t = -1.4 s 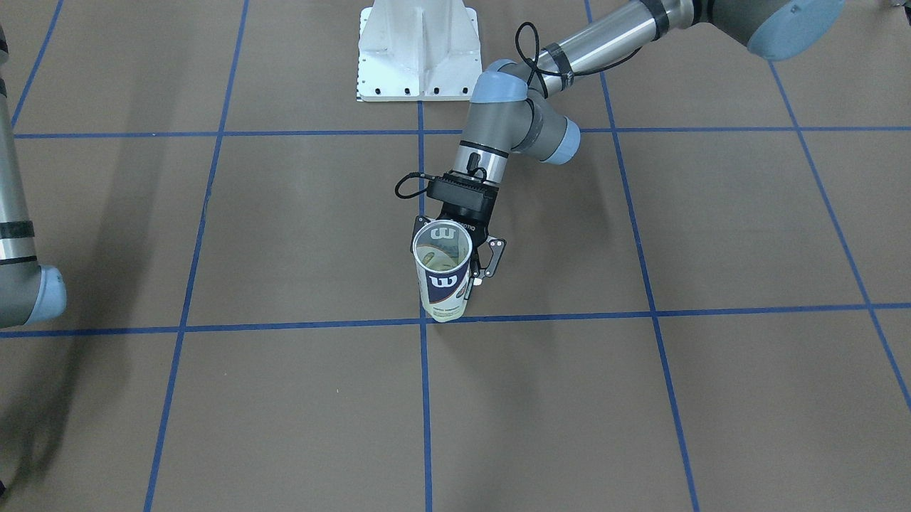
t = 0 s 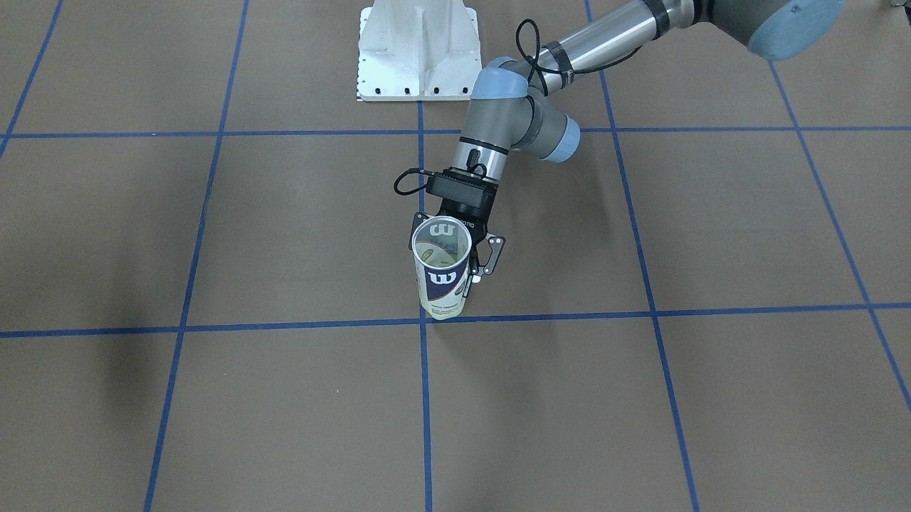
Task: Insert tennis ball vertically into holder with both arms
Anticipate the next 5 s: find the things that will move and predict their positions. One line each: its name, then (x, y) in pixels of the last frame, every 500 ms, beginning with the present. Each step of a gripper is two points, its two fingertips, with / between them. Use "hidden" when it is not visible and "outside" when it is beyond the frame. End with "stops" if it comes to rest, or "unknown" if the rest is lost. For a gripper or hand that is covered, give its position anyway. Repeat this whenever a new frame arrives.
yellow tennis ball: hidden hidden hidden (359, 219) (386, 224) (418, 231) (431, 231) (430, 226) (431, 227) (432, 238) (434, 249)
robot's left gripper: (461, 294)/(421, 280) (461, 294)/(421, 280) (460, 292)/(420, 278) (457, 287)/(418, 274) (449, 279)/(412, 265) stops
robot's right gripper: outside (144, 270)/(89, 272) (310, 205)/(260, 210) (376, 211)/(324, 218) (436, 237)/(383, 245) (457, 231)/(407, 239) (455, 228)/(407, 235) (451, 224)/(405, 231) (454, 218)/(408, 226) (460, 216)/(415, 223) (472, 209)/(407, 219)

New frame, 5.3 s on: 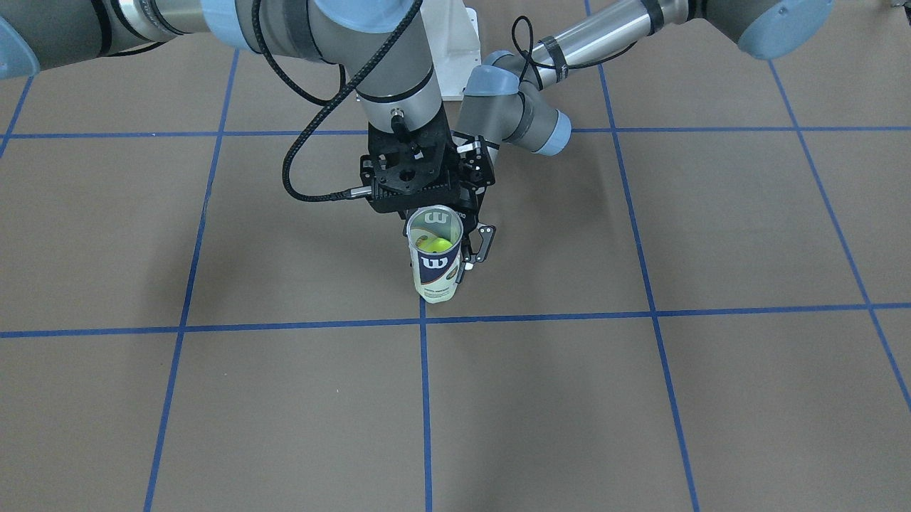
robot's left gripper: (453, 280)/(415, 266) (460, 280)/(412, 262) (460, 275)/(413, 256) (471, 263)/(425, 244) (469, 237)/(426, 216) (506, 220)/(459, 198) (642, 273)/(582, 254) (789, 320)/(720, 308) (843, 335)/(773, 329) (887, 336)/(817, 331) outside/(907, 289)
robot's right gripper: (473, 207)/(408, 217) (474, 204)/(409, 215) (474, 204)/(409, 215) (470, 197)/(404, 209) (428, 204)/(356, 214) (274, 241)/(200, 253) (101, 289)/(24, 304) (34, 291)/outside (23, 295)/outside (1, 296)/outside outside

